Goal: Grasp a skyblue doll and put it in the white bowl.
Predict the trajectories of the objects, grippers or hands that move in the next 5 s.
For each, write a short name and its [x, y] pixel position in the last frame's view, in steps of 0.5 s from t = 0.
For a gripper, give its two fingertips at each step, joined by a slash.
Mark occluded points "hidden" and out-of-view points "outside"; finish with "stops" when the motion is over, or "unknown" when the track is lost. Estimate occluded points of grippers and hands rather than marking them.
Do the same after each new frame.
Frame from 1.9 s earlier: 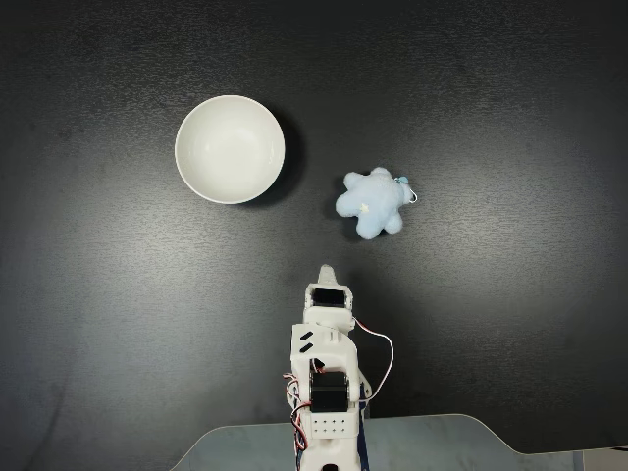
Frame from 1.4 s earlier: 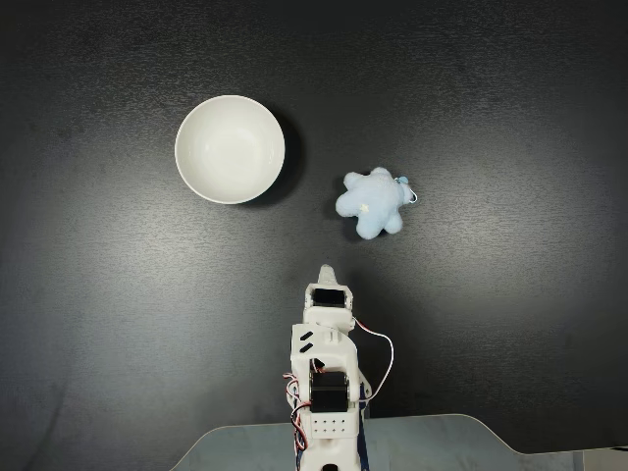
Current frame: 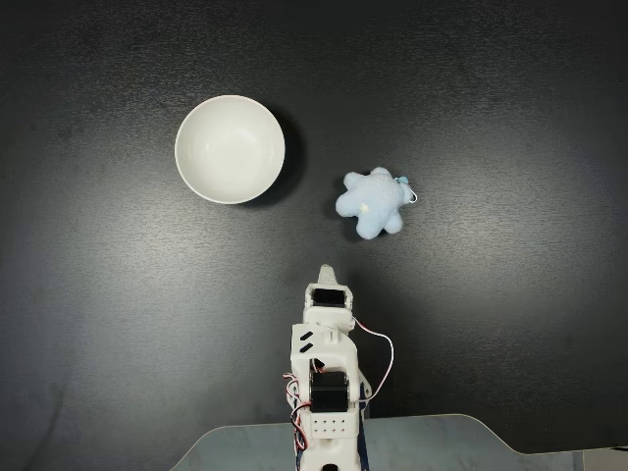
white robot gripper: [327, 266]/[327, 271] [327, 262]/[327, 268] [327, 235]/[327, 241] [351, 225]/[350, 233] [363, 227]/[363, 234] [375, 229]/[376, 236] [387, 232]/[389, 237] [368, 221]/[372, 231] [341, 197]/[368, 229] [335, 168]/[378, 227] [344, 159]/[388, 224]

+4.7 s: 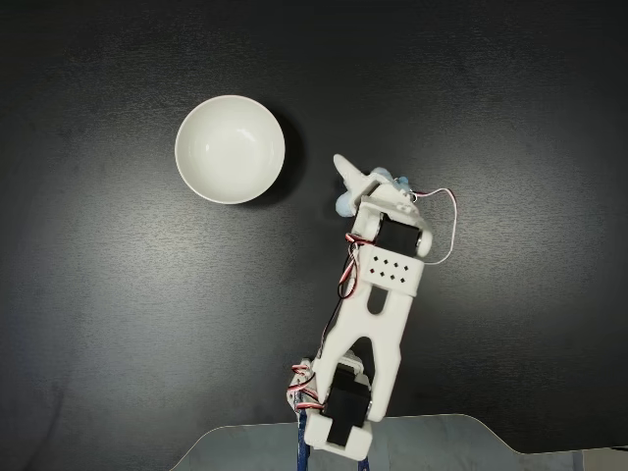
sky-blue plush doll: [374, 201] [374, 201] [375, 203] [374, 202] [372, 200] [372, 200] [372, 200] [372, 200] [375, 204] [383, 211] [404, 188]
white robot gripper: [337, 156]/[384, 226] [347, 162]/[391, 223] [346, 174]/[394, 223] [357, 176]/[402, 227] [373, 177]/[409, 226] [357, 158]/[400, 218] [355, 155]/[398, 215] [354, 158]/[398, 215] [355, 174]/[398, 216] [376, 200]/[395, 217] [402, 181]/[408, 196]

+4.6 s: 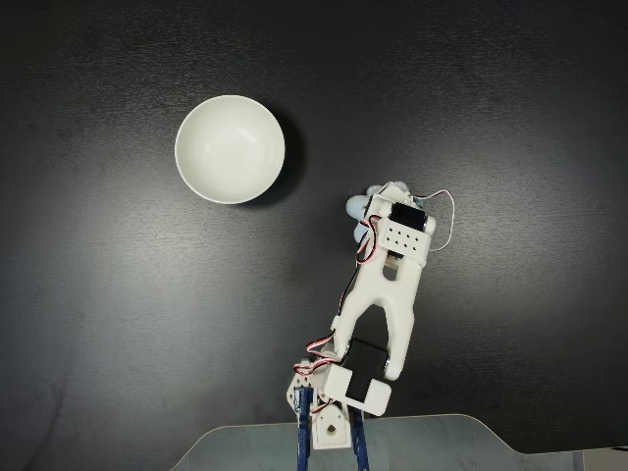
sky-blue plush doll: [385, 212] [408, 183] [286, 181] [217, 177] [208, 166] [198, 155] [205, 156] [223, 152] [236, 135] [232, 127] [232, 127]
white robot gripper: [381, 205]/[394, 217] [407, 175]/[411, 191] [279, 169]/[289, 185] [206, 162]/[220, 179] [197, 150]/[211, 168] [188, 139]/[202, 156] [193, 135]/[208, 157] [197, 130]/[218, 160] [204, 111]/[226, 149] [255, 103]/[264, 139] [300, 198]/[303, 218]

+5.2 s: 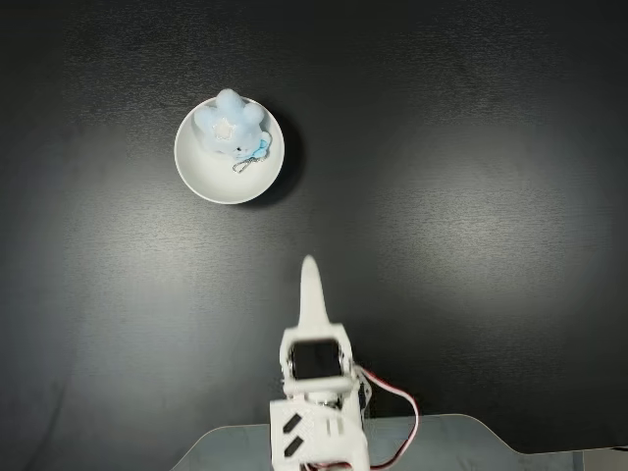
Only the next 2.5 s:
white robot gripper: [309, 256]/[311, 268] [314, 257]/[315, 266] [318, 262]/[319, 268] [320, 269]/[321, 274] [321, 274]/[322, 279] [321, 275]/[322, 280]

